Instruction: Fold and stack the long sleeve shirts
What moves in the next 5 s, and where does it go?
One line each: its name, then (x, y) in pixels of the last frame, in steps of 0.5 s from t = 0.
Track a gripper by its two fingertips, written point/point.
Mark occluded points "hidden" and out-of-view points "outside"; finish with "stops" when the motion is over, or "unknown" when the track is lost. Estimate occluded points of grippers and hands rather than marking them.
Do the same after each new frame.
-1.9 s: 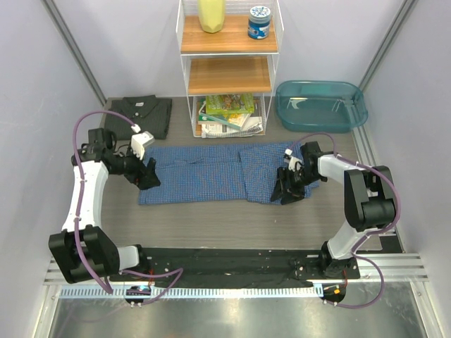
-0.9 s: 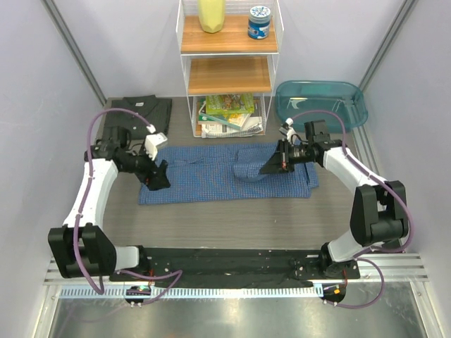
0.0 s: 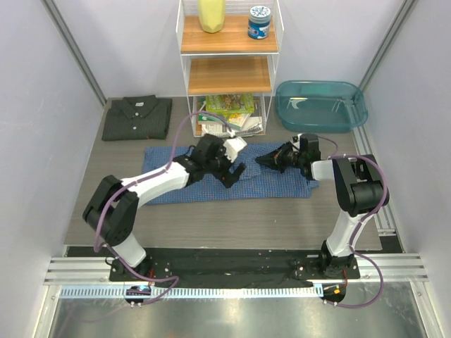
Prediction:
robot's left gripper: (223, 161)/(238, 178) (237, 166)/(244, 183) (226, 160)/(240, 165) (235, 177)/(246, 175) (242, 173)/(249, 171) (238, 172)/(238, 172) (199, 189)/(199, 189) (179, 165)/(179, 165) (174, 167)/(174, 167) (163, 161)/(169, 163) (173, 179)/(181, 180)
robot's right gripper: (257, 160)/(257, 160) (260, 166)/(260, 166) (260, 167)/(261, 167) (260, 168)/(260, 168) (260, 168)/(260, 169) (264, 165)/(267, 169) (294, 174)/(296, 175) (295, 180)/(297, 180) (290, 178)/(292, 178) (276, 167)/(278, 167) (279, 173)/(280, 172)

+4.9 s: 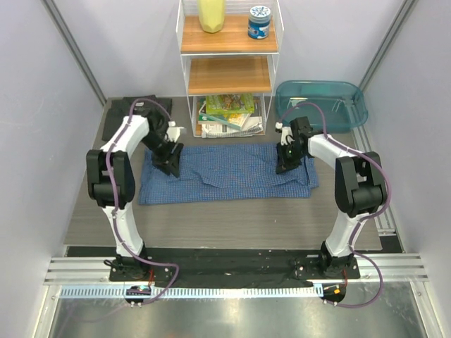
robot's left gripper: (171, 175)/(179, 176) (163, 185)/(171, 186) (172, 172)/(183, 174) (181, 172)/(193, 175) (170, 181)/(183, 180) (139, 175)/(151, 165) (166, 175)/(171, 172) (166, 181)/(173, 177) (169, 178)/(175, 175) (173, 175)/(174, 174) (163, 177)/(163, 177)
robot's right gripper: (277, 172)/(279, 172) (287, 172)/(288, 171) (282, 163)/(287, 161) (287, 183)/(290, 181) (292, 183)/(295, 181) (248, 166)/(250, 164) (216, 171)/(217, 170) (213, 177)/(214, 176) (212, 177)/(213, 176) (211, 177)/(213, 177) (209, 178)/(211, 177)

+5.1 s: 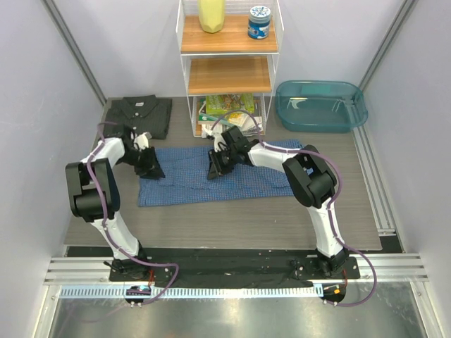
blue checked shirt: (225, 173) (225, 173) (225, 173) (222, 173) (212, 176) (213, 175) (224, 174) (236, 174) stops
robot's left gripper: (159, 178)/(164, 176) (135, 181)/(151, 172) (148, 183)/(157, 173) (166, 180)/(169, 176) (152, 181)/(152, 181) (156, 173)/(157, 173) (182, 165)/(182, 165) (210, 173)/(216, 174) (219, 155)/(235, 164) (162, 160)/(176, 159) (168, 166)/(183, 164)
robot's right gripper: (208, 179)/(211, 178) (207, 178)/(210, 177) (203, 178)/(206, 177) (203, 178)/(206, 177) (219, 173)/(222, 172) (247, 180)/(250, 180) (246, 182)/(249, 182) (246, 181)/(249, 181) (246, 182)/(249, 182) (226, 159)/(234, 157) (200, 166)/(209, 162)

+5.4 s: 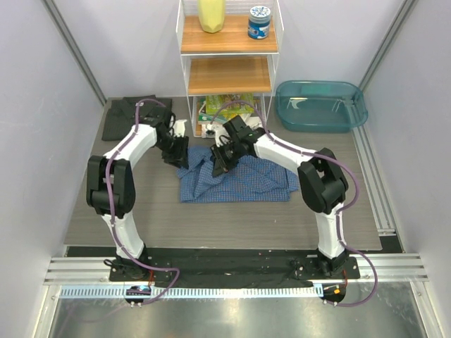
robot's left gripper: (182, 167)/(189, 167) (191, 160)/(204, 161) (189, 172)/(199, 175) (202, 172)/(210, 174) (225, 152)/(232, 153) (204, 146)/(215, 152) (199, 163)/(209, 170) (200, 167)/(208, 174) (212, 167)/(212, 167) (222, 162)/(231, 166) (216, 160)/(224, 165)
robot's right gripper: (213, 176)/(215, 175) (237, 191)/(240, 189) (235, 184)/(242, 181) (233, 188)/(240, 187) (235, 191)/(241, 190) (236, 170)/(241, 169) (221, 162)/(225, 163) (230, 161)/(234, 162) (232, 160)/(236, 161) (251, 158)/(255, 158) (255, 166)/(259, 166)

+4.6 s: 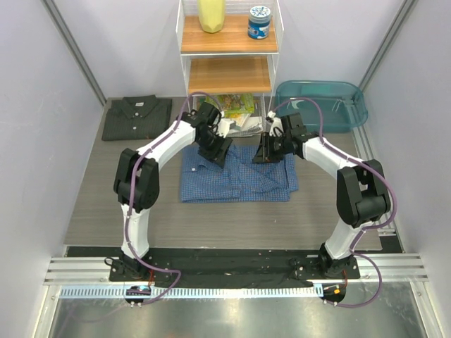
robot's left gripper: (215, 162)/(224, 167) (218, 159)/(225, 163) (228, 158)/(228, 158) (222, 153)/(228, 156) (223, 149)/(228, 152) (223, 148)/(227, 151) (227, 149)/(227, 149) (226, 143)/(230, 146) (224, 149)/(229, 152) (229, 149)/(229, 149) (237, 150)/(242, 154)
robot's right gripper: (253, 162)/(257, 162) (255, 166)/(260, 167) (258, 168)/(262, 168) (258, 168)/(262, 169) stops

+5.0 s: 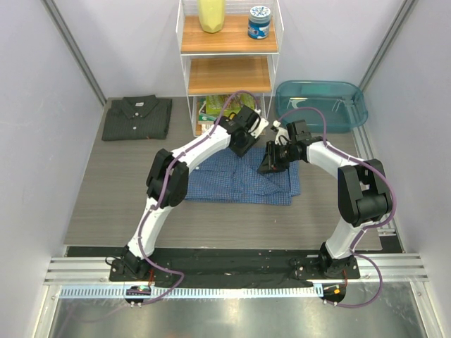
blue checked shirt: (240, 175) (242, 177) (253, 191) (258, 207) (236, 209) (223, 198) stops
robot's left gripper: (237, 150)/(242, 154) (208, 155)/(214, 165) (218, 196)/(222, 203) (207, 161)/(224, 171) (163, 164)/(182, 164) (185, 184)/(197, 182) (194, 190)/(205, 189) (196, 194)/(207, 195) (193, 194)/(208, 196) (193, 192)/(209, 194) (202, 193)/(207, 194)
robot's right gripper: (259, 171)/(263, 172) (268, 176)/(273, 176) (280, 178)/(285, 178) (276, 190)/(281, 189) (229, 182)/(231, 178) (242, 166)/(246, 162) (247, 198)/(256, 194) (247, 198)/(258, 195) (245, 198)/(252, 197) (249, 197)/(261, 194) (248, 197)/(251, 197)

